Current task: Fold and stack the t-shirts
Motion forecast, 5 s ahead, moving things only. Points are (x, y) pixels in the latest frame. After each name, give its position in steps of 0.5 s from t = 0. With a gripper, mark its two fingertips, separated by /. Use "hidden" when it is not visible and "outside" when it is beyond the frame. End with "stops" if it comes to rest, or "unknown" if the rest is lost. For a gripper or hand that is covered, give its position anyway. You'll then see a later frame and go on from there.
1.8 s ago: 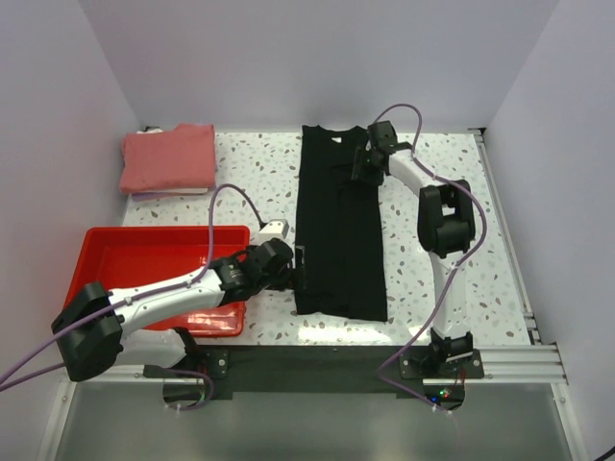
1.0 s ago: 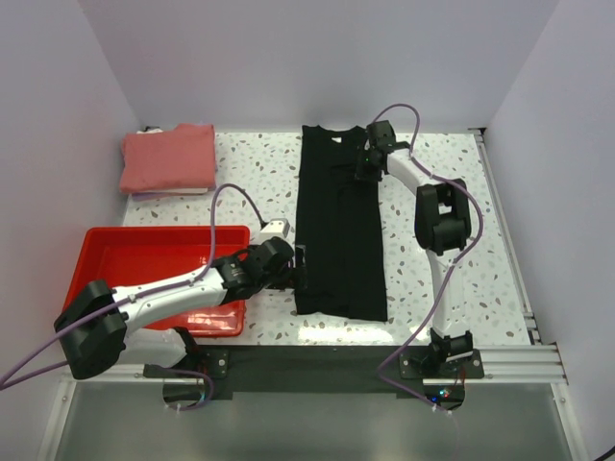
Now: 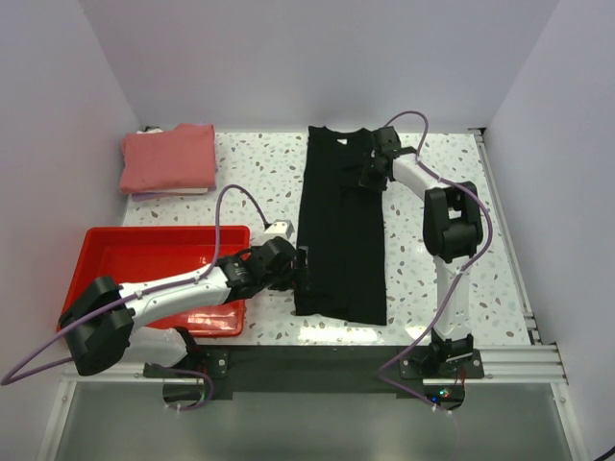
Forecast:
black t-shirt: (342, 226) (342, 226) (342, 226) (342, 226) (342, 226) (342, 226) (342, 226) (342, 223) (343, 203) (343, 192) (343, 188)
robot's left gripper: (278, 277)/(309, 279) (279, 279)/(311, 281) (285, 293)/(312, 296) (293, 311)/(308, 313) (302, 312)/(302, 312) (299, 313)/(299, 313) (296, 312)/(296, 312) (297, 310)/(297, 310) (312, 252)/(312, 252) (313, 206)/(313, 206) (311, 189)/(311, 189)
robot's right gripper: (362, 190)/(362, 190) (352, 185)/(379, 194) (386, 194)/(416, 205) (382, 231)/(412, 240) (381, 246)/(411, 253) (364, 298)/(393, 298) (371, 323)/(388, 324) (373, 316)/(374, 316) (367, 259)/(368, 259) (371, 216)/(372, 217) (374, 194)/(374, 194)

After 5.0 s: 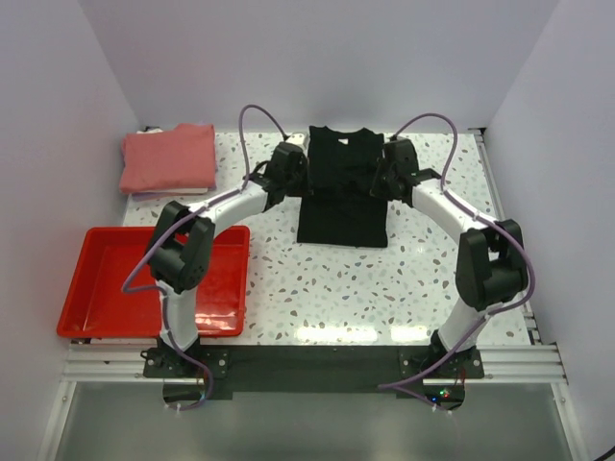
robot's left gripper: (312, 187)/(312, 187) (313, 185)/(313, 185) (294, 185)/(322, 186) (271, 221)/(300, 220) (266, 238)/(294, 237) (271, 239)/(300, 237) (288, 233)/(304, 231) (298, 231)/(299, 231) stops
robot's right gripper: (374, 192)/(374, 192) (373, 191)/(374, 191) (361, 178)/(387, 185) (342, 196)/(369, 200) (306, 190)/(331, 194) (313, 180)/(338, 185) (375, 214)/(406, 223) (386, 226)/(418, 234) (371, 244)/(400, 249) (376, 241)/(385, 243) (374, 240)/(374, 240)

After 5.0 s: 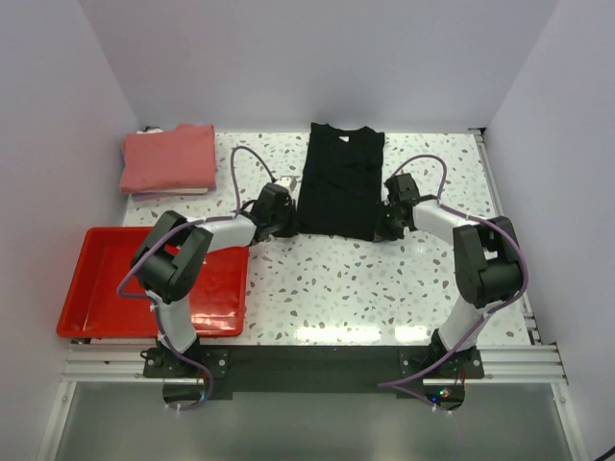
black t-shirt: (341, 183) (336, 208) (328, 242) (323, 256) (321, 254) (319, 249) (323, 246) (327, 243) (331, 241) stops
robot's left gripper: (299, 230)/(299, 230) (286, 248)/(286, 248) (264, 253)/(264, 253) (257, 249)/(257, 249) (264, 233)/(264, 233) (270, 212)/(270, 212) (285, 200)/(285, 200) (296, 195)/(296, 195) (303, 197)/(304, 197) (288, 194)/(317, 194) (303, 209)/(331, 210)
robot's right gripper: (374, 240)/(374, 240) (369, 263)/(369, 263) (359, 302)/(360, 302) (360, 305)/(360, 305) (362, 280)/(362, 280) (361, 260)/(362, 260) (371, 245)/(371, 245) (376, 238)/(377, 238) (379, 239)/(379, 240) (378, 220)/(404, 233) (339, 232)/(363, 240)

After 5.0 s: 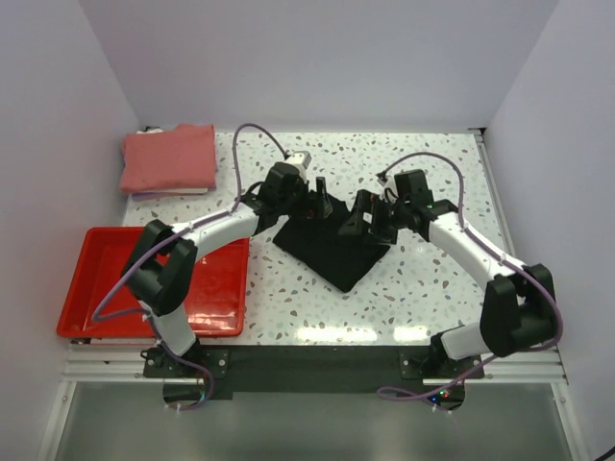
black t-shirt: (332, 241) (335, 241) (348, 244) (348, 244) (349, 245) (349, 245) (349, 245) (345, 241) (337, 235) (329, 229) (276, 190)
robot's left gripper: (302, 207)/(330, 209) (303, 223)/(330, 224) (295, 239)/(323, 240) (312, 216)/(340, 218) (310, 219)/(337, 220) (295, 209)/(324, 209) (293, 221)/(321, 222) (307, 222)/(328, 225) (325, 220)/(326, 220) (302, 199)/(303, 199) (250, 154)/(250, 155)
robot's right gripper: (340, 232)/(364, 240) (339, 237)/(364, 245) (355, 218)/(380, 225) (347, 246)/(367, 253) (350, 258)/(373, 264) (375, 225)/(404, 224) (390, 232)/(423, 233) (390, 234)/(423, 235) (389, 236)/(422, 237) (397, 237)/(431, 241) (397, 233)/(430, 237)

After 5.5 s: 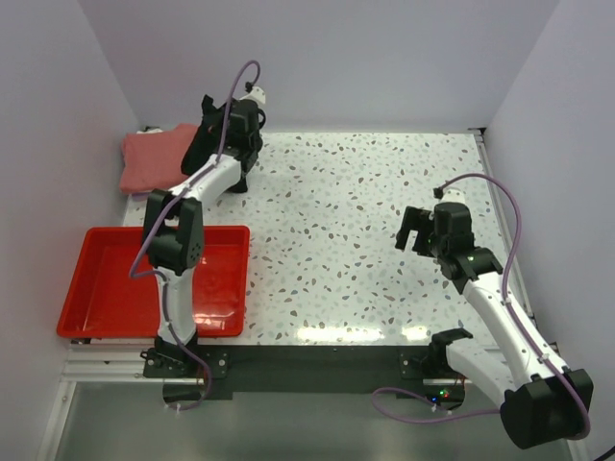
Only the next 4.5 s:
black t-shirt: (217, 147) (203, 132) (189, 124) (182, 128) (174, 136) (167, 145) (163, 156) stops
robot's left gripper: (207, 116)/(208, 117) (197, 105)/(198, 105) (177, 81)/(178, 81) (176, 92)/(177, 93) (161, 105)/(162, 105) (135, 108)/(142, 109) (119, 99)/(151, 100) (190, 92)/(229, 91) (220, 182)/(253, 176) (240, 238)/(271, 233)

